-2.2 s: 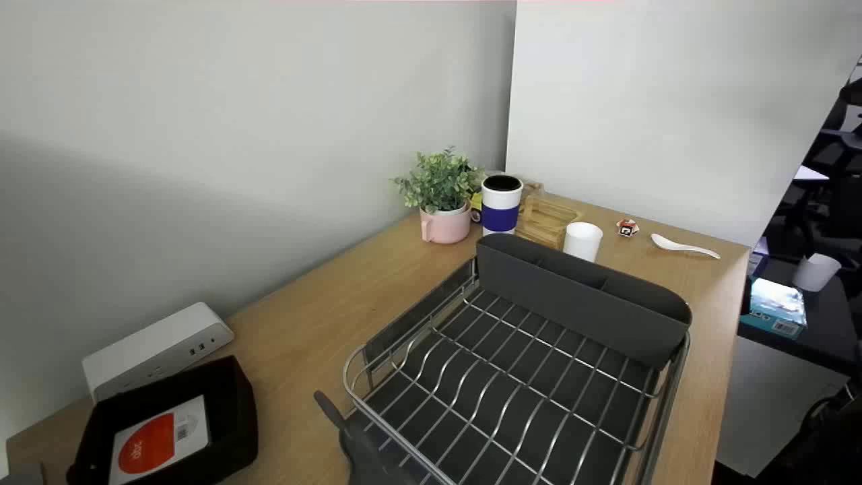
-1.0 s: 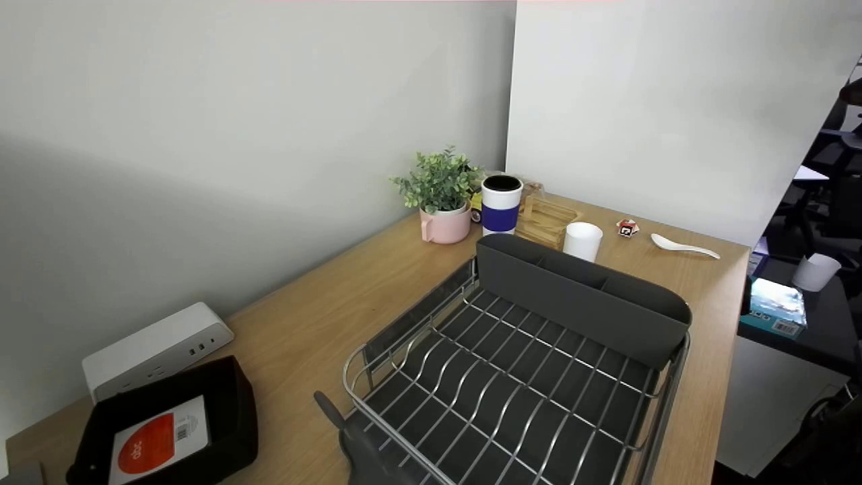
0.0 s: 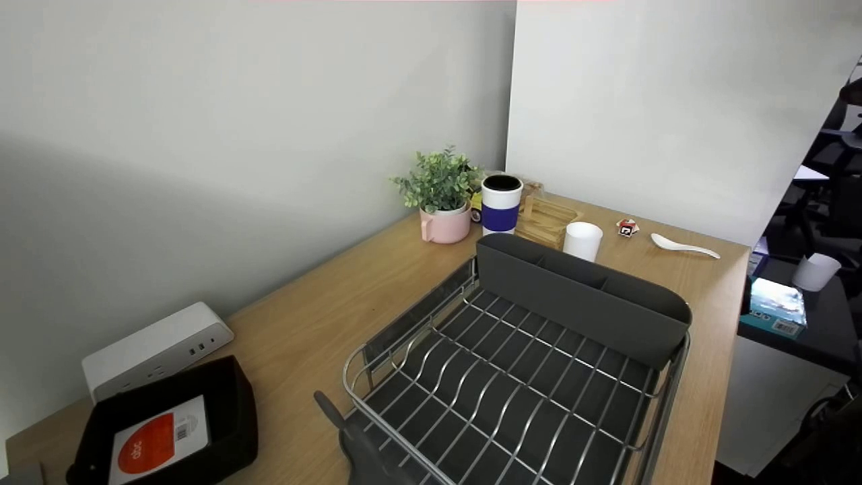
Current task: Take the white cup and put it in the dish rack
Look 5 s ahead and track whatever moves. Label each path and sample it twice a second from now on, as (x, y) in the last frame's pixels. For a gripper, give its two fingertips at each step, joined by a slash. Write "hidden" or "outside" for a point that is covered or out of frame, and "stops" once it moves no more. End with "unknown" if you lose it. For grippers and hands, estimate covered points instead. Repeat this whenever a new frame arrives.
gripper: outside (842, 96)/outside (827, 97)/(856, 91) (779, 78)/(795, 75) (726, 92)/(726, 94) (697, 114)/(696, 115) (694, 115)/(692, 116) (687, 119)/(684, 121) (653, 152)/(643, 157) (636, 173)/(623, 180) (634, 174)/(622, 181)

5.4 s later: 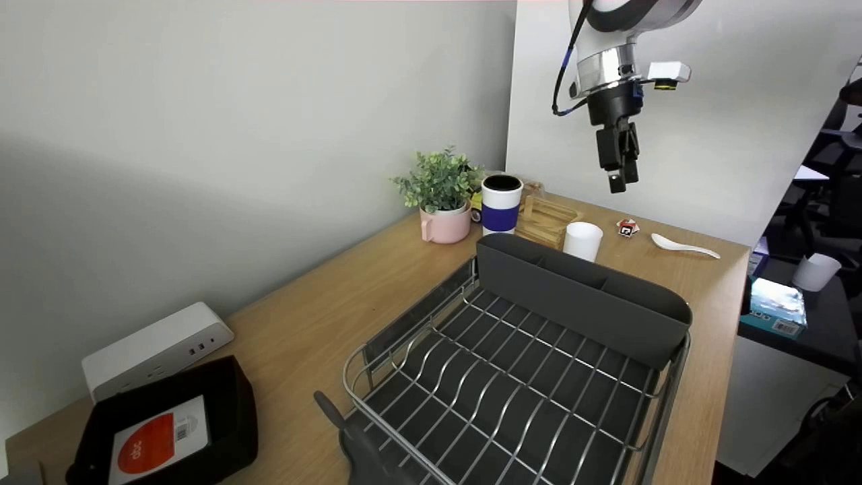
gripper: (631, 183)/(620, 192) (622, 209)/(615, 227) (616, 208)/(612, 232) (605, 206)/(601, 230) (572, 202)/(568, 226) (568, 212)/(563, 235) (567, 218)/(561, 239) (573, 226)/(567, 246) (578, 234)/(572, 254) (577, 235)/(571, 255) (574, 243)/(572, 260)

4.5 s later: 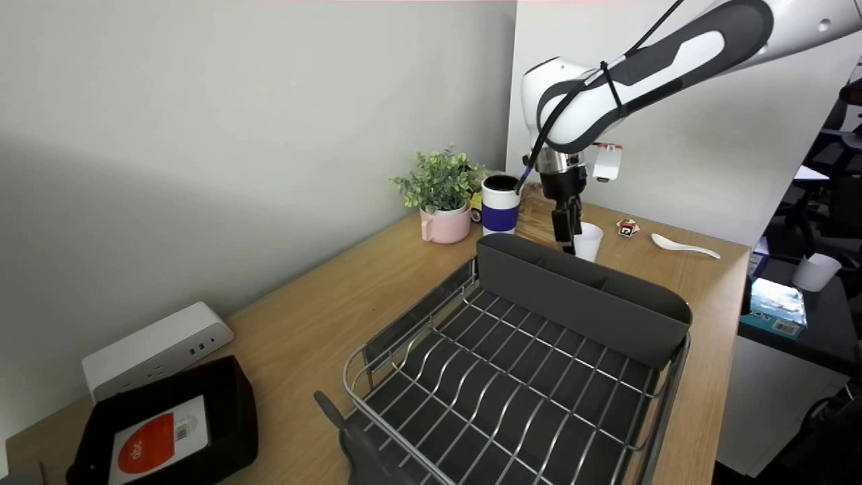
white cup: (582, 244) (579, 243) (576, 241) (571, 239) (562, 231) (556, 223) (557, 214) (568, 210) (572, 210) (573, 219) (573, 223)
gripper: (577, 235)/(571, 255) (574, 243)/(572, 260) (572, 242)/(571, 257) (570, 247)/(570, 249) (562, 244)/(562, 245) (552, 232)/(551, 233) (554, 223)/(553, 224) (565, 220)/(565, 221) (569, 220)/(569, 221) (571, 233)/(571, 234) (572, 237)/(572, 238)

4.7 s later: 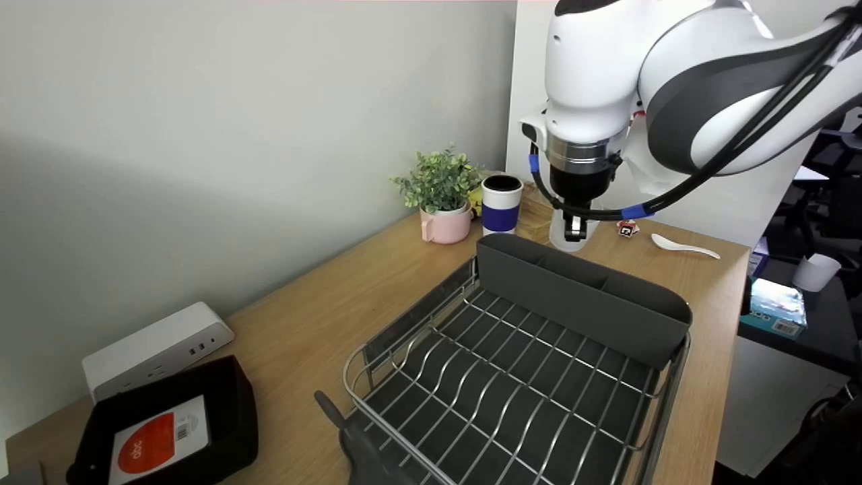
white cup: (574, 224) (572, 222) (565, 223) (551, 209) (539, 212) (531, 251) (526, 292) (526, 318) (524, 333) stops
gripper: (571, 237)/(571, 238) (571, 237)/(571, 238) (562, 238)/(562, 240) (547, 231)/(546, 233) (532, 220)/(531, 221) (517, 271)/(517, 272) (522, 315)/(522, 316) (525, 345)/(525, 346) (519, 353)/(519, 354) stops

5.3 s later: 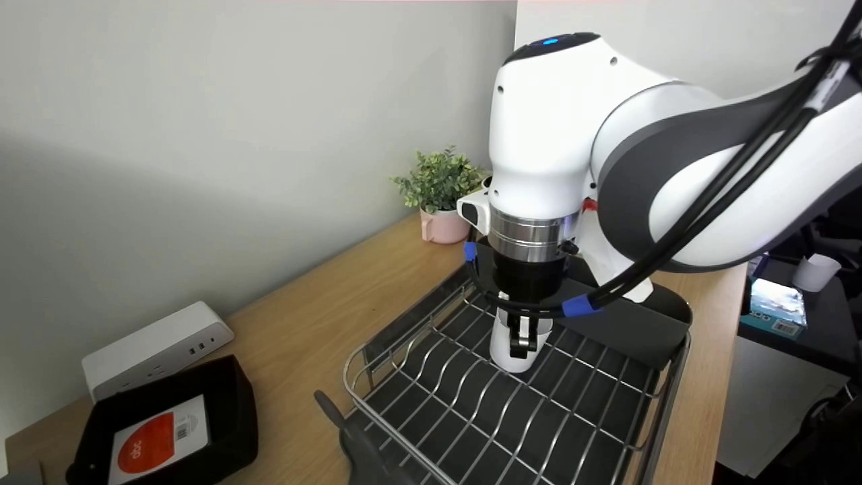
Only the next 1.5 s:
gripper: (517, 352)/(517, 354) (515, 340)/(516, 366) (510, 318)/(512, 373) (513, 313)/(514, 373)

